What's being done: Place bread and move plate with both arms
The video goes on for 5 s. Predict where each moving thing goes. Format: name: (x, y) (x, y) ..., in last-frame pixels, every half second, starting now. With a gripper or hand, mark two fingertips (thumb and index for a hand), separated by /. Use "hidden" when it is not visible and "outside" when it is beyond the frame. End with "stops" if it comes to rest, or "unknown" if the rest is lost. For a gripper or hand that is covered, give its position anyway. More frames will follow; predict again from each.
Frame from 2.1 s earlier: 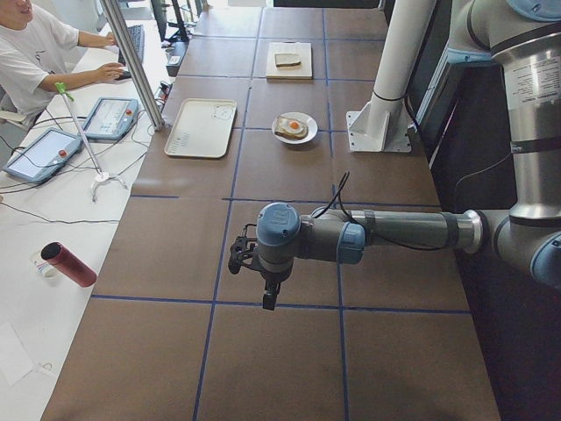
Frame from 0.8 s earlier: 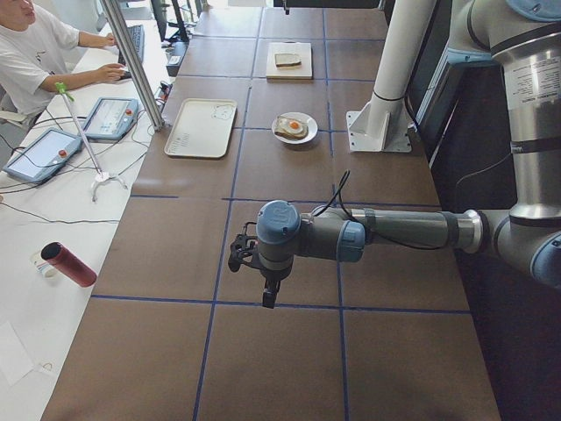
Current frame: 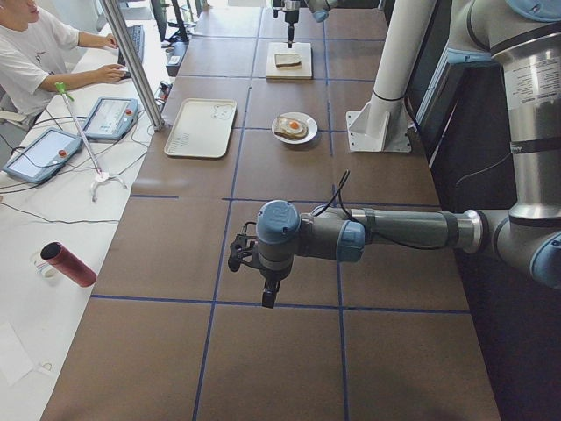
plain bread slice: (288, 60) (288, 60) (288, 60) (288, 60) (288, 61) (289, 61) (285, 70) (282, 79) (283, 91) (289, 108) (294, 122)
hand on the left: (116, 46)/(122, 42) (116, 46)/(122, 42) (116, 46)/(122, 42) (116, 46)/(122, 42) (116, 46)/(122, 42) (116, 46)/(122, 42) (114, 45)/(119, 41) (113, 43)/(117, 39) (100, 34)/(101, 31) (74, 18)/(70, 14) (54, 6)/(47, 1)
robot's right gripper: (292, 49)/(291, 45) (295, 54)/(294, 50) (293, 57)/(293, 54) (293, 57)/(293, 55) (293, 56)/(293, 56) (295, 52)/(295, 52) (294, 46)/(294, 46) (286, 58)/(286, 58) (289, 86)/(289, 86) (296, 103)/(296, 103) (302, 109)/(302, 109)

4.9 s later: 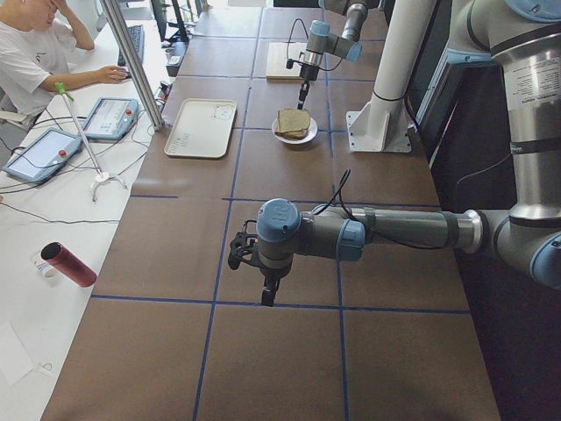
robot's left gripper: (270, 300)/(278, 269) (270, 299)/(277, 268) (269, 298)/(277, 267) (255, 283)/(267, 254) (241, 242)/(252, 216) (261, 203)/(266, 179) (279, 165)/(279, 143) (291, 146)/(287, 126) (291, 150)/(287, 132) (297, 148)/(293, 132) (300, 144)/(298, 134)
robot's right gripper: (301, 108)/(301, 108) (303, 112)/(303, 112) (298, 111)/(300, 109) (279, 83)/(282, 75) (267, 44)/(267, 37) (280, 14)/(276, 7) (295, 4)/outside stops

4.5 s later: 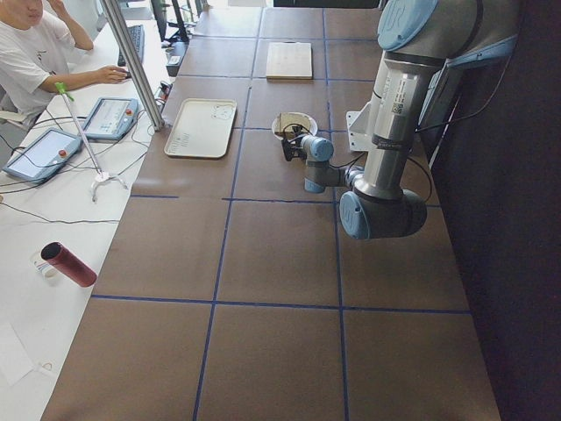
plain bread slice: (294, 124) (293, 121) (293, 118) (276, 115) (242, 110) (215, 108) (209, 114) (203, 119) (200, 122) stops
round white plate: (295, 128) (295, 126) (295, 123) (278, 120) (244, 115) (217, 113) (210, 117) (204, 122) (200, 125) stops
toast with fried egg: (291, 127) (291, 125) (291, 122) (274, 119) (240, 115) (213, 113) (207, 118) (201, 123) (197, 126) stops
hand on the left: outside outside outside (60, 4)/(58, 1) (64, 8)/(63, 2) (66, 11)/(66, 4) (64, 12)/(62, 6) (62, 13)/(59, 8) (61, 24)/(59, 20) (62, 45)/(64, 43) (64, 66)/(69, 66)
robot's left gripper: (296, 148)/(293, 132) (300, 144)/(297, 133) (299, 138)/(299, 137) (296, 128)/(296, 128) (259, 118)/(259, 117) (220, 126)/(220, 125) (210, 131)/(209, 127) (207, 138)/(201, 121) (210, 154)/(207, 134) (212, 190)/(222, 172) (225, 257)/(238, 232)

